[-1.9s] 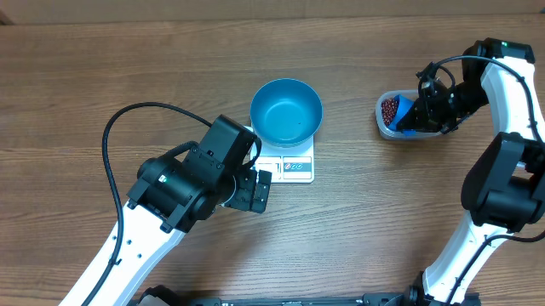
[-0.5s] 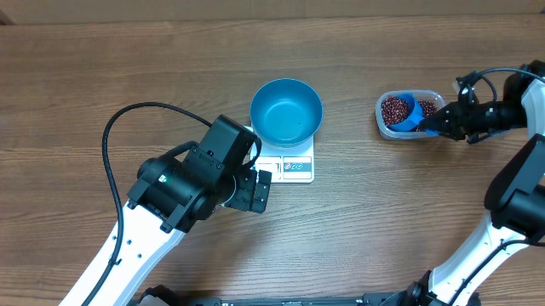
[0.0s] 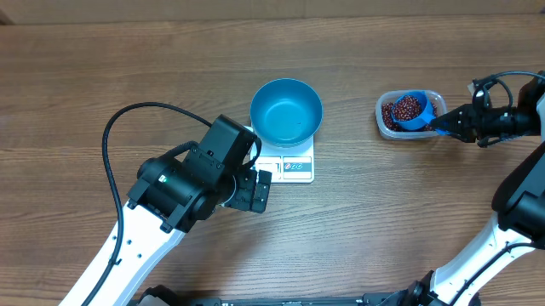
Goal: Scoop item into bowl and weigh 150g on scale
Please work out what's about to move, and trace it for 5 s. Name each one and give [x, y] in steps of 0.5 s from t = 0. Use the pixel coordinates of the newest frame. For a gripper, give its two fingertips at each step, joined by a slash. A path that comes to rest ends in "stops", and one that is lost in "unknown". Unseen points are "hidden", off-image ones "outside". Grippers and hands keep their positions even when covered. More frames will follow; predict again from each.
blue measuring scoop: [417, 113] [426, 107] [425, 100] [375, 82] [301, 59] [288, 78] [296, 82] [295, 77] [295, 75] [295, 68] [294, 64]
robot's right gripper: [432, 126]/[432, 126] [442, 123]/[442, 123] [443, 118]/[443, 118] [396, 102]/[396, 103] [327, 79]/[327, 79] [318, 91]/[318, 91] [328, 88]/[328, 88] [327, 80]/[327, 80] [327, 78]/[327, 78] [328, 74]/[328, 74] [327, 68]/[327, 68]

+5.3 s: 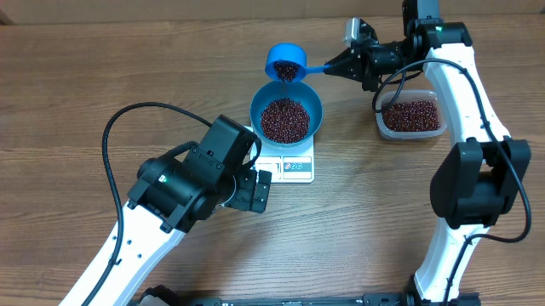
blue measuring scoop: [294, 64] [296, 48] [300, 53] [302, 56] [331, 59] [435, 69] [450, 98] [433, 112] [424, 117] [415, 119] [407, 120]
robot's right gripper: [327, 68]/[327, 68] [333, 56]/[333, 56] [336, 60]/[336, 60] [336, 62]/[336, 62] [346, 69]/[346, 69] [464, 75]/[464, 75] [449, 92]/[449, 92] [429, 103]/[429, 103] [424, 109]/[425, 109] [410, 123]/[410, 123] [397, 128]/[397, 128]

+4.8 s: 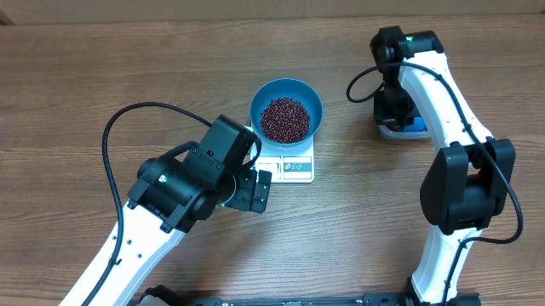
blue measuring scoop: [410, 120] [401, 119] [399, 117] [402, 114] [405, 113] [411, 112] [415, 110] [415, 97] [366, 75] [313, 70] [298, 76]
robot's right gripper: [401, 127]/[401, 127] [387, 124]/[387, 124] [391, 123]/[391, 123] [397, 118]/[397, 118] [406, 117]/[406, 117] [422, 115]/[422, 115] [435, 114]/[435, 114] [439, 107]/[439, 107] [400, 85]/[400, 85] [336, 82]/[336, 82] [328, 84]/[328, 84]

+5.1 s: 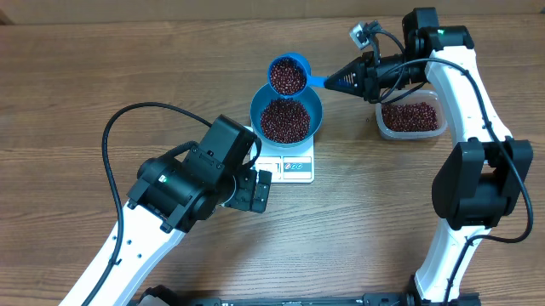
blue measuring scoop: [297, 76] [297, 78] [296, 79] [296, 79] [296, 81] [297, 83] [297, 83] [296, 81] [295, 84] [308, 80] [336, 72]
robot's right gripper: [327, 85]/[327, 85] [328, 85]/[328, 85] [327, 82]/[327, 82] [327, 82]/[327, 82] [327, 82]/[327, 82] [327, 84]/[327, 84] [328, 82]/[328, 82] [327, 82]/[327, 81] [326, 83]/[326, 83] [327, 87]/[327, 87] [367, 75]/[367, 75]

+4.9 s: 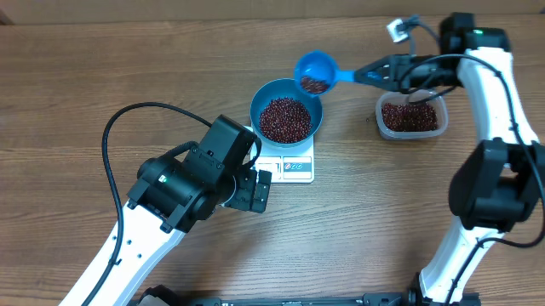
blue measuring scoop: [324, 74] [410, 62] [447, 97] [441, 104] [442, 107] [436, 103] [400, 78] [325, 70] [287, 97] [285, 99] [284, 106]
robot's right gripper: [356, 77]/[356, 77] [447, 74]/[447, 74] [466, 99]/[466, 99] [443, 101]/[443, 101] [449, 101]/[449, 101] [430, 96]/[430, 96] [413, 84]/[413, 84] [344, 70]/[344, 70] [304, 102]/[304, 102] [300, 102]/[301, 102] [300, 115]/[300, 115]

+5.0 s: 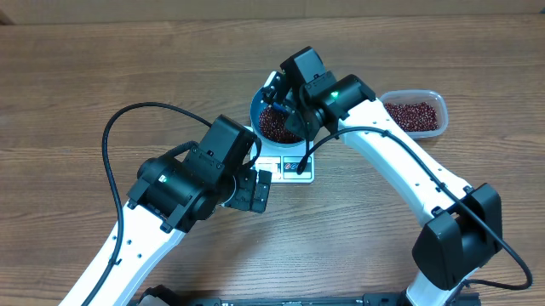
blue measuring scoop: [284, 106] [280, 110] [284, 110] [288, 110] [291, 103] [294, 95] [296, 96] [295, 102] [294, 104] stops
robot's right gripper: [300, 115]/[300, 115] [295, 121]/[295, 120] [298, 121]/[298, 121] [306, 112]/[306, 112] [316, 93]/[316, 93] [316, 98]/[316, 98] [317, 103]/[317, 103] [317, 103]/[317, 102] [315, 107]/[315, 107] [315, 107]/[315, 107] [316, 112]/[316, 112]

